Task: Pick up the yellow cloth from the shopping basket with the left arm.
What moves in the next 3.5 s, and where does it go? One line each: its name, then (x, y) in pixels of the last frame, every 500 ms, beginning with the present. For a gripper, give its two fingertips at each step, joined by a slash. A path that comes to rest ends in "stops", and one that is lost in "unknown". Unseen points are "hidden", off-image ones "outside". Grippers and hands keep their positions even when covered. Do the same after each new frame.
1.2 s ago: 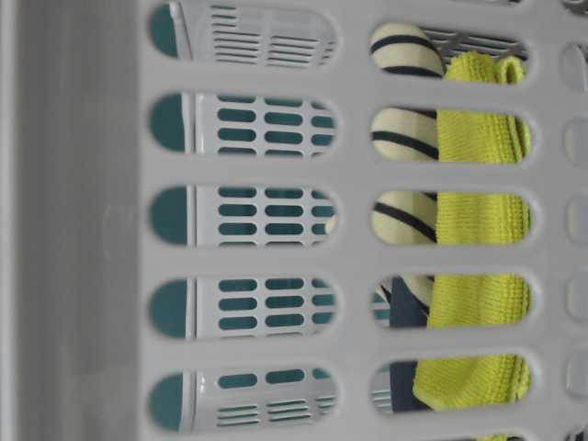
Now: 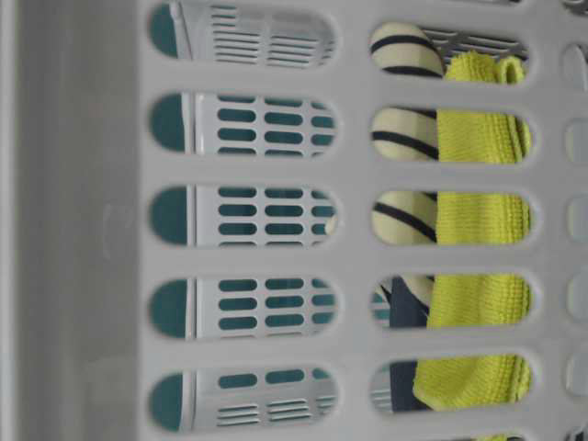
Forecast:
black robot gripper: outside (299, 243)/(292, 268) (534, 237)/(528, 279) (518, 230)/(506, 258) outside outside outside outside

